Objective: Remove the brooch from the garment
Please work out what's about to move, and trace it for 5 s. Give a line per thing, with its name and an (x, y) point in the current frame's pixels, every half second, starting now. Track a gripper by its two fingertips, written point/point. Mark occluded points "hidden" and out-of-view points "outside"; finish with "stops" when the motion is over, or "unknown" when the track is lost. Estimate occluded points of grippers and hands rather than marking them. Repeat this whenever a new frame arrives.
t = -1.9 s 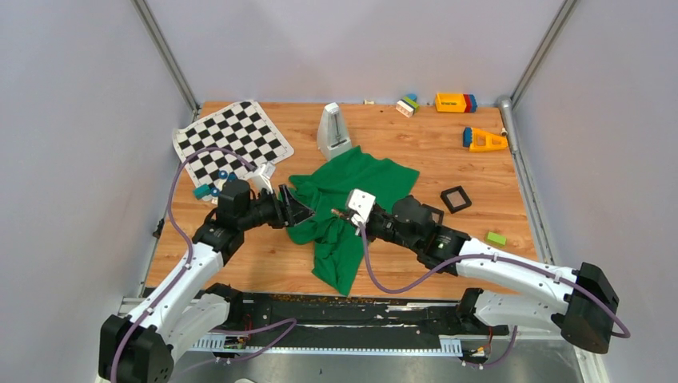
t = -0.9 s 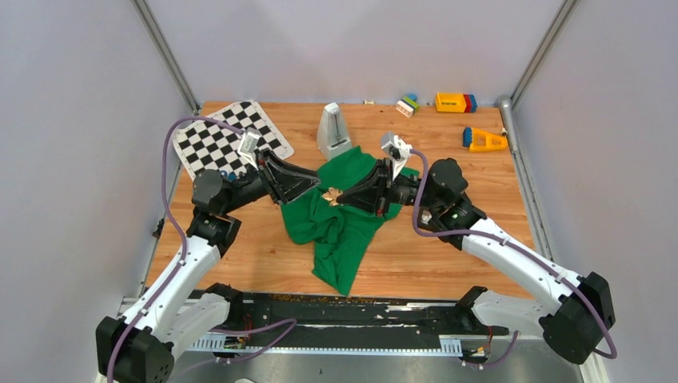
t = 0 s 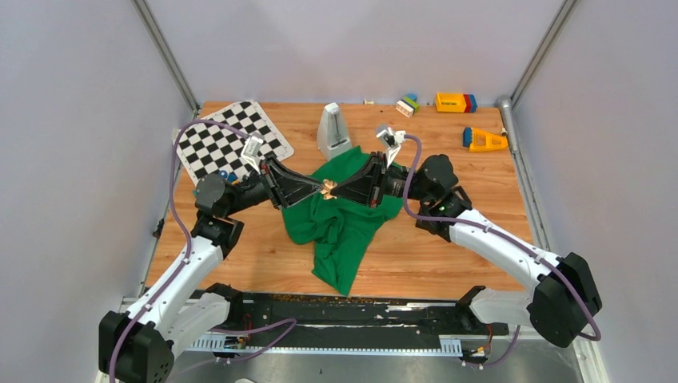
small gold brooch: (328, 189) (326, 192) (324, 195) (325, 195) (325, 195) (325, 195) (327, 195) (338, 206) (339, 211) (320, 199) (318, 195)
robot's left gripper: (321, 182)/(322, 185) (323, 191)/(323, 191) (318, 195)/(318, 195) (319, 194)/(319, 194) (320, 194)/(320, 194) (320, 194)/(320, 194) (321, 193)/(321, 193) (323, 199)/(323, 199) (348, 210)/(348, 210) (306, 196)/(306, 196) (310, 191)/(310, 191)
robot's right gripper: (331, 190)/(331, 189) (331, 195)/(332, 189) (323, 202)/(329, 193) (325, 200)/(329, 194) (324, 198)/(328, 193) (324, 197)/(326, 194) (323, 198)/(325, 195) (336, 202)/(346, 191) (425, 196)/(440, 202) (440, 190)/(454, 199) (437, 190)/(455, 196)

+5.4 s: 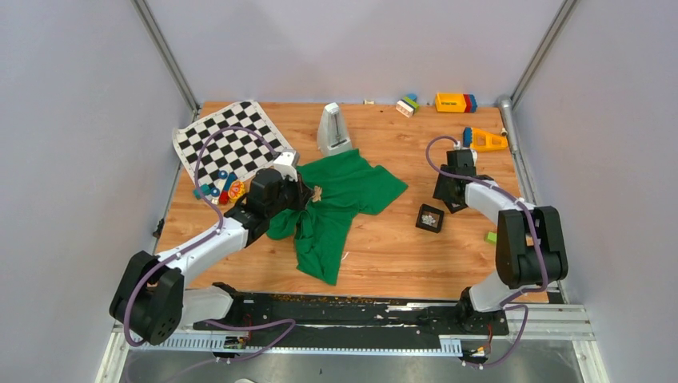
small gold brooch: (317, 193) (317, 195) (318, 196) (327, 195) (357, 211) (360, 211) (358, 213) (361, 220) (367, 222) hidden hidden
black square display frame: (454, 201) (452, 206) (452, 196) (415, 176) (384, 210) (376, 217) (372, 225) (369, 236) stops
robot's left gripper: (312, 191)/(312, 191) (313, 192)/(313, 192) (314, 193)/(314, 193) (322, 192)/(322, 192) (353, 206)/(353, 206) (358, 207)/(358, 207) (350, 211)/(350, 211) (360, 221)/(360, 221) (362, 223)/(362, 223) (366, 228)/(366, 228) (366, 229)/(366, 229)
robot's right gripper: (439, 196)/(452, 199) (443, 197)/(446, 197) (444, 188)/(445, 188) (414, 166)/(415, 166) (379, 203)/(379, 203) (371, 206)/(372, 206) (373, 205)/(374, 206) (370, 214)/(371, 214) (372, 217)/(372, 218) stops

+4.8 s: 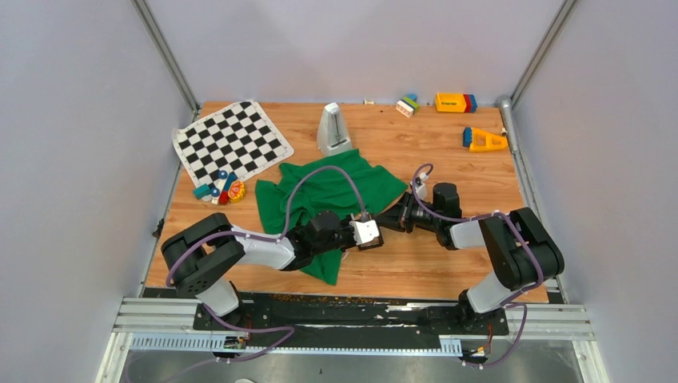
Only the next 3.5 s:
small gold brooch: hidden hidden hidden (387, 225) (409, 208) (414, 191) stops
black square display frame: (369, 237) (369, 236) (371, 234) (387, 225) (408, 208) (414, 191) stops
robot's left gripper: (366, 229)/(366, 229) (366, 228)/(367, 229) (371, 236)/(372, 246) (363, 224)/(366, 236) (346, 205)/(355, 216) (312, 191)/(336, 208) (241, 176)/(271, 178) (222, 192)/(249, 190)
robot's right gripper: (373, 219)/(373, 219) (373, 218)/(373, 219) (375, 218)/(376, 219) (387, 212)/(387, 212) (404, 196)/(405, 196) (408, 169)/(424, 176) (438, 181)/(463, 188) (444, 189)/(472, 195)

